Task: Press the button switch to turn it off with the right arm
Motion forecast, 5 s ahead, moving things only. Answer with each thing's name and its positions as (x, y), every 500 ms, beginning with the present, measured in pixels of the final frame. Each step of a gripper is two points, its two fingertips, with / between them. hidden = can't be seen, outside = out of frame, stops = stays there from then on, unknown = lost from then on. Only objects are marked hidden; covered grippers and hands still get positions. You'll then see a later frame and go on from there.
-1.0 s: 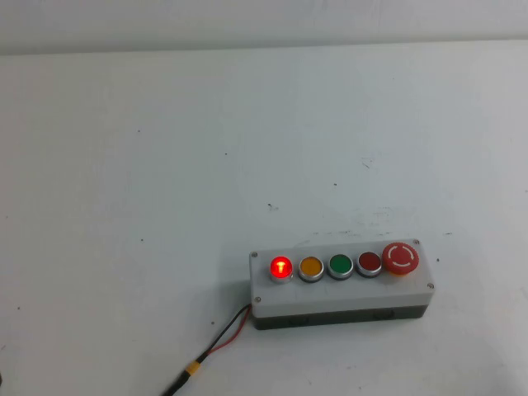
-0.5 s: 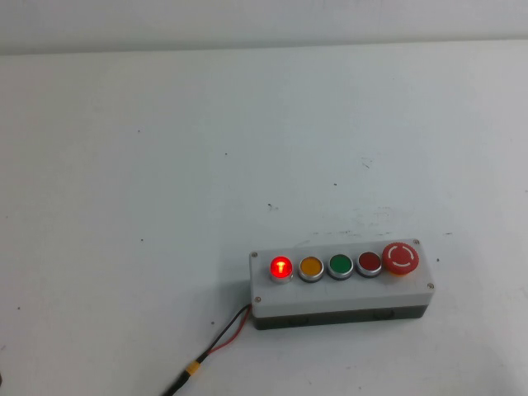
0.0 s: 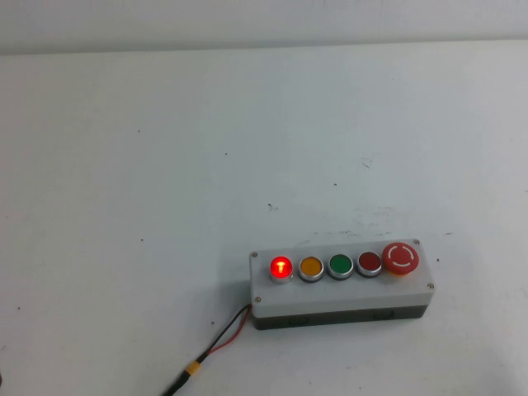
robot's right gripper: outside outside outside outside outside outside (502, 65)/(502, 65) (325, 225)/(325, 225) (283, 251)/(283, 251) (276, 257)/(276, 257) (271, 261)/(271, 260)

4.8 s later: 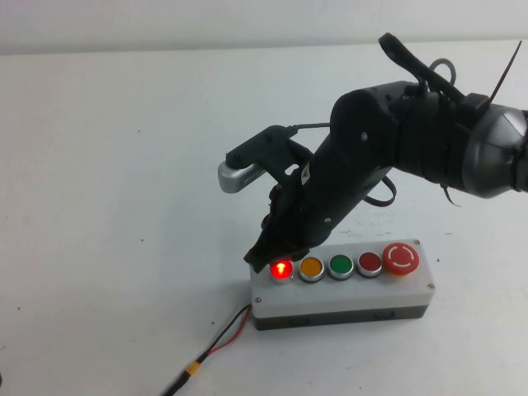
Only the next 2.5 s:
robot's right gripper: (271, 262)/(271, 262) (272, 204)/(272, 203) (462, 104)/(462, 104) outside outside outside

